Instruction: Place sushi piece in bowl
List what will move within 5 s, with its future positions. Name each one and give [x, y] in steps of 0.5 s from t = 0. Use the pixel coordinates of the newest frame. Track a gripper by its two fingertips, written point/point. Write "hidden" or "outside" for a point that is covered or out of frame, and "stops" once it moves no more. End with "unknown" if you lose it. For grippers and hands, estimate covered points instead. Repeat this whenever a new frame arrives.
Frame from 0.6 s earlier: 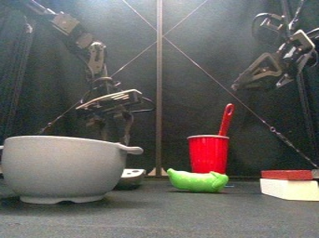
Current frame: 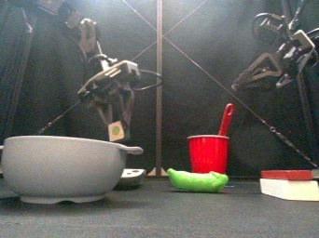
sushi piece with green center: [119, 132] [101, 119] [89, 111] [89, 111] [89, 111] [89, 111] [89, 111] [89, 111] [89, 111] [102, 107] [160, 89]
left gripper: [111, 131]/[127, 130] [95, 116]/[104, 114] [85, 107]/[90, 104] [85, 107]/[90, 104] [85, 107]/[90, 104] [85, 107]/[90, 104] [85, 107]/[90, 104] [85, 107]/[90, 104] [85, 107]/[90, 104] [97, 103]/[104, 100] [150, 86]/[165, 83]
right gripper: [232, 87]/[235, 90] [232, 87]/[235, 90] [232, 88]/[235, 90] [232, 88]/[235, 90] [232, 88]/[235, 91] [232, 88]/[235, 91] [232, 88]/[235, 91] [232, 90]/[235, 92] [232, 92]/[235, 94] stops

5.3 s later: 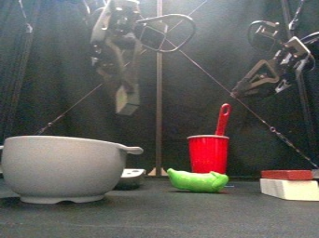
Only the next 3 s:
sushi piece with green center: [128, 100] [116, 99] [133, 79] [145, 64] [118, 85] [90, 113] [81, 122]
left gripper: [120, 94]/[132, 92] [109, 94]/[120, 91] [125, 76]/[138, 72] [134, 61]/[151, 58] [106, 83]/[129, 78] [78, 111]/[101, 109] [69, 119]/[94, 118]

